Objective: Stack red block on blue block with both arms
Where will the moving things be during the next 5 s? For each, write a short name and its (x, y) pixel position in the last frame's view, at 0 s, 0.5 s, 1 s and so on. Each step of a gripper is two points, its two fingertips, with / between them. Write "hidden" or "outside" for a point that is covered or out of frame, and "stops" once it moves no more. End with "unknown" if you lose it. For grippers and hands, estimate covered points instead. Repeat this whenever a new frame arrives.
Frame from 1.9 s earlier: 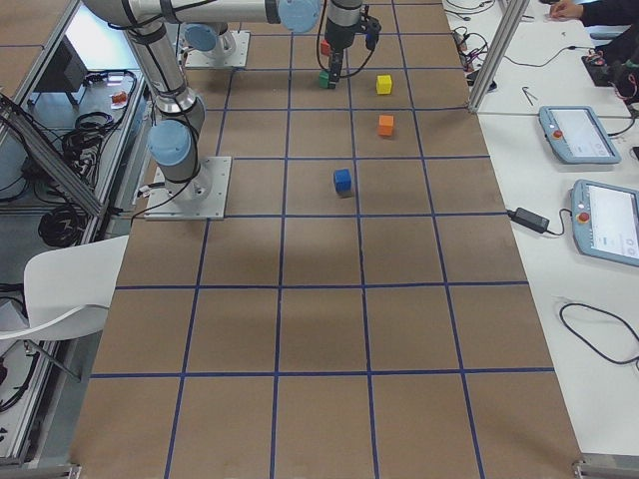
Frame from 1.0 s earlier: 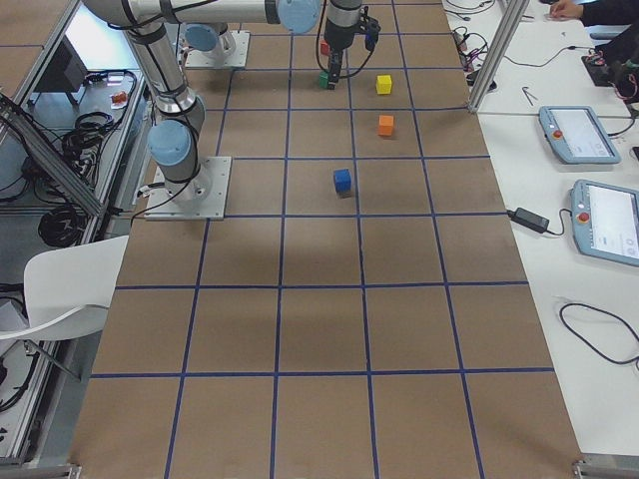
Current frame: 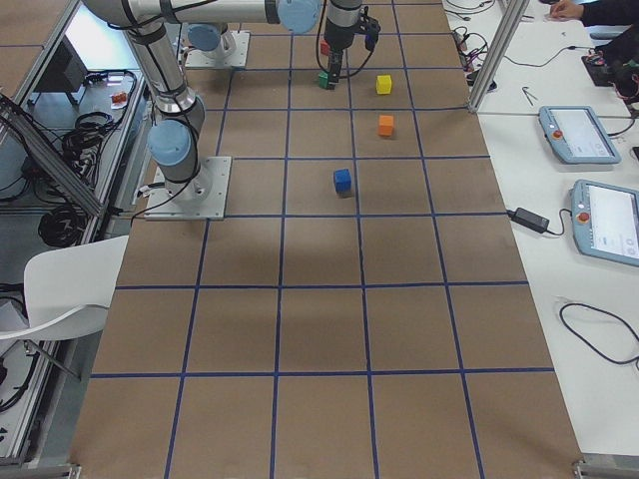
red block: (327, 47) (327, 47) (327, 47) (327, 47) (334, 50) (343, 54) (351, 59) (351, 86) (353, 95) (355, 103) (355, 105)
robot's left gripper: outside outside/(335, 10) (330, 29)/(326, 41) (328, 40)/(323, 51) (332, 43)/(329, 50) (344, 41)/(343, 48) (352, 55)/(352, 63) (352, 84)/(352, 92) (355, 99)/(356, 107) (356, 91)/(357, 104) (360, 58)/(358, 72)

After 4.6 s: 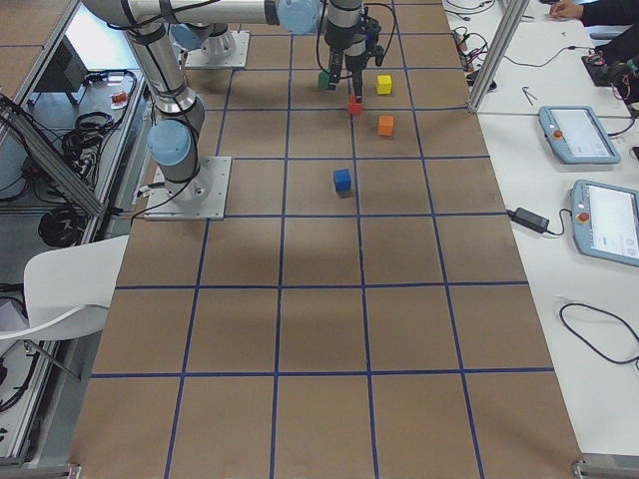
robot's left gripper: (358, 84)/(359, 98) (359, 43)/(357, 57) outside/(348, 10) outside stops
robot's right gripper: (333, 67)/(331, 89) (334, 69)/(332, 90) (353, 71)/(351, 93) (363, 71)/(362, 91) (360, 74)/(360, 92) (354, 84)/(355, 101) (353, 90)/(354, 107) (350, 91)/(351, 109) (350, 93)/(351, 108) (351, 96)/(352, 106) (357, 91)/(357, 102)

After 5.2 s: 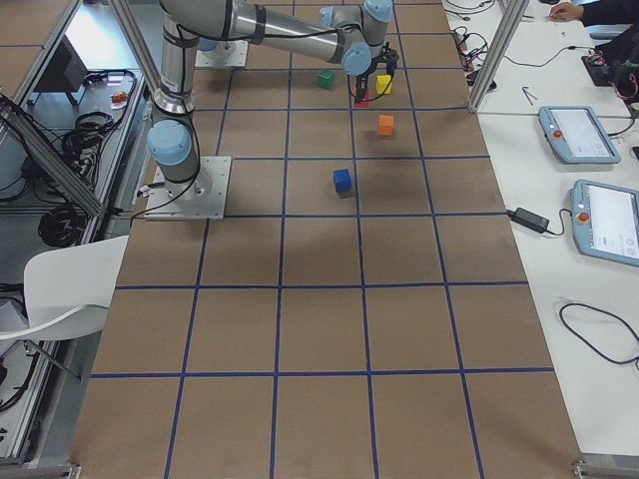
red block: (361, 98) (352, 116) (342, 135) (333, 154) (337, 162) (341, 166) stops
robot's right gripper: (357, 91)/(357, 102) (343, 103)/(342, 114) (327, 131)/(327, 142) (328, 148)/(331, 160) (333, 161)/(336, 174) (335, 164)/(338, 177) (341, 165)/(344, 177) stops

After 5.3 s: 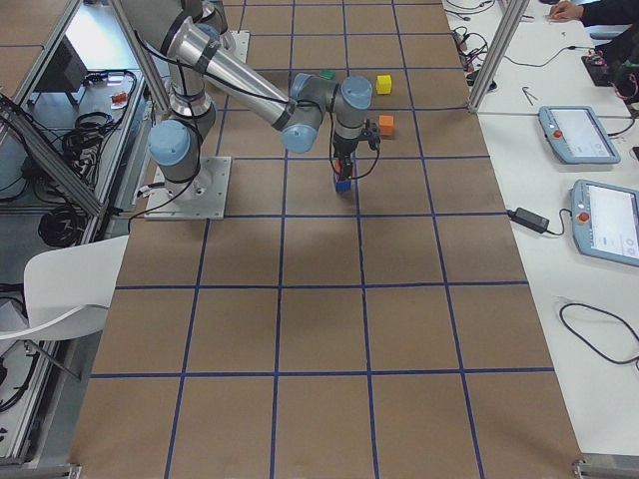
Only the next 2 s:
robot's right gripper: (338, 159)/(342, 179) (337, 134)/(342, 157) (330, 96)/(332, 118) (327, 86)/(329, 107) (325, 80)/(325, 101)

